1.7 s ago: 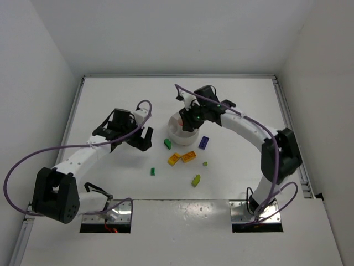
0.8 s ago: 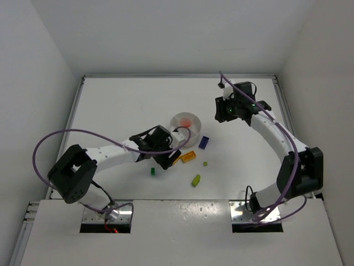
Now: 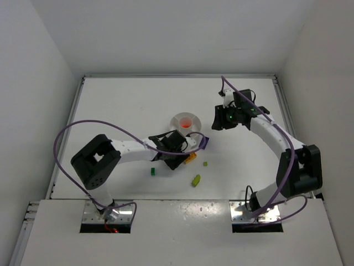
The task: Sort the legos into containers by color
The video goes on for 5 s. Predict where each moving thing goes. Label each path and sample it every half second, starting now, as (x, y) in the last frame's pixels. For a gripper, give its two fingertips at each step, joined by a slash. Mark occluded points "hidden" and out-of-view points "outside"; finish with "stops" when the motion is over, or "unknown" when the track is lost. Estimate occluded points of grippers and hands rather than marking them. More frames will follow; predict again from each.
yellow lego with black stripes: hidden hidden (170, 137) (171, 140) (176, 147) (178, 152) (179, 155) (177, 156) (177, 155) (180, 141) (180, 133)
robot's left gripper: (173, 160)/(178, 166) (170, 151)/(174, 156) (163, 140)/(167, 145) (165, 142)/(168, 148) (173, 151)/(173, 155) (175, 154)/(174, 157) (176, 159)/(175, 163) (175, 159)/(174, 163) (160, 141)/(163, 149) (144, 130)/(153, 139) (144, 134)/(153, 142)
robot's right gripper: (213, 127)/(219, 126) (207, 134)/(213, 134) (198, 130)/(204, 129) (200, 128)/(205, 125) (199, 150)/(199, 139) (185, 152)/(183, 137) (180, 157)/(178, 148) (180, 157)/(178, 150) (181, 155)/(180, 150) (182, 141)/(183, 136) (181, 129)/(182, 125)

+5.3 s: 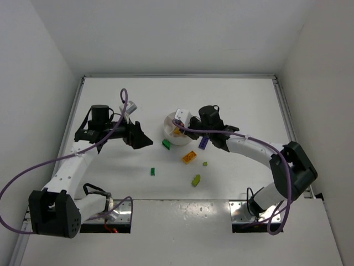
orange-yellow rectangular lego: (189, 157) (189, 157) (189, 157) (189, 157) (189, 157) (189, 157) (189, 157) hidden (185, 158) (181, 149) (182, 123)
robot's right gripper: (181, 131)/(183, 127) (182, 137)/(184, 129) (191, 164)/(188, 155) (190, 163)/(184, 153) (192, 162)/(184, 151) (189, 164)/(181, 154) (191, 165)/(183, 156) (189, 164)/(183, 158) (182, 164)/(179, 159) (177, 150)/(179, 144) (181, 120)/(187, 118)

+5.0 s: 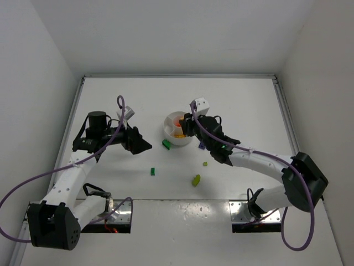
yellow lego with black stripes: (180, 135) (180, 135) (180, 135) (180, 135) (180, 135) (181, 135) (183, 135) (184, 134) (186, 134) hidden (175, 115)
orange-yellow rectangular lego: (182, 123) (180, 126) (178, 128) (176, 130) (176, 131) (178, 131) (180, 132) (182, 133) (185, 133) hidden (176, 115)
robot's right gripper: (181, 120)/(187, 118) (178, 122)/(184, 120) (177, 123)/(183, 121) (175, 123)/(184, 120) (176, 124)/(183, 121) (158, 116)/(160, 114) (154, 131)/(164, 123) (157, 137)/(167, 129) (164, 145)/(174, 136) (170, 140)/(180, 130) (177, 137)/(188, 129)

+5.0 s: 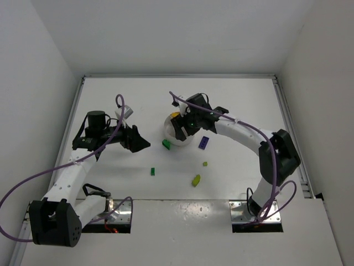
orange-yellow rectangular lego: (176, 115) (178, 115) (181, 115) hidden hidden (186, 116) stops
purple rectangular lego: (204, 142) (204, 142) (204, 142) (204, 142) (204, 142) (204, 142) (204, 142) (206, 145) (208, 148) stops
robot's left gripper: (140, 135)/(150, 144) (140, 135)/(150, 144) (140, 135)/(150, 143) (140, 135)/(150, 143) (135, 133)/(148, 141) stops
robot's right gripper: (177, 137)/(188, 129) (178, 139)/(189, 131) (179, 139)/(190, 131) (181, 130)/(193, 121) (207, 146)/(221, 140) (202, 142)/(218, 143) (200, 137)/(216, 139) (208, 141)/(216, 142) (205, 142)/(217, 142) (205, 151)/(209, 144) (209, 155)/(212, 146)

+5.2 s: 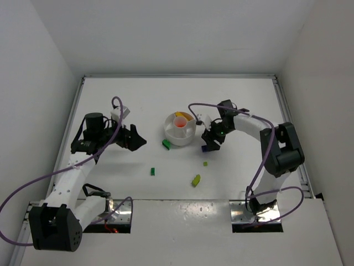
purple rectangular lego: (209, 148) (208, 148) hidden hidden hidden hidden (186, 120) (186, 125) (186, 128) stops
robot's right gripper: (208, 150)/(211, 140) (209, 152)/(209, 142) (206, 154)/(204, 143) (205, 153)/(203, 144) (208, 153)/(208, 148) (189, 127)/(192, 122) (183, 117)/(187, 115) (182, 118)/(186, 116) (183, 123)/(187, 121) stops

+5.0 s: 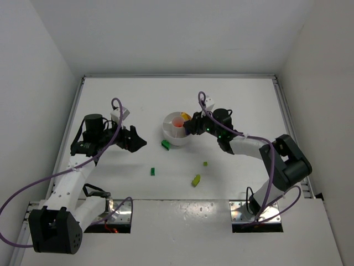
robot's left gripper: (134, 134)/(146, 142) (134, 134)/(146, 142) (134, 134)/(146, 144) (150, 146)/(158, 161) (152, 144)/(163, 157) (154, 143)/(167, 154) (158, 141)/(171, 152) (161, 140)/(173, 150) (164, 142)/(171, 147) (157, 137)/(163, 144) (156, 120)/(163, 127)
robot's right gripper: (185, 124)/(189, 122) (185, 126)/(190, 123) (186, 126)/(195, 120) (200, 135)/(207, 129) (205, 149)/(212, 142) stops

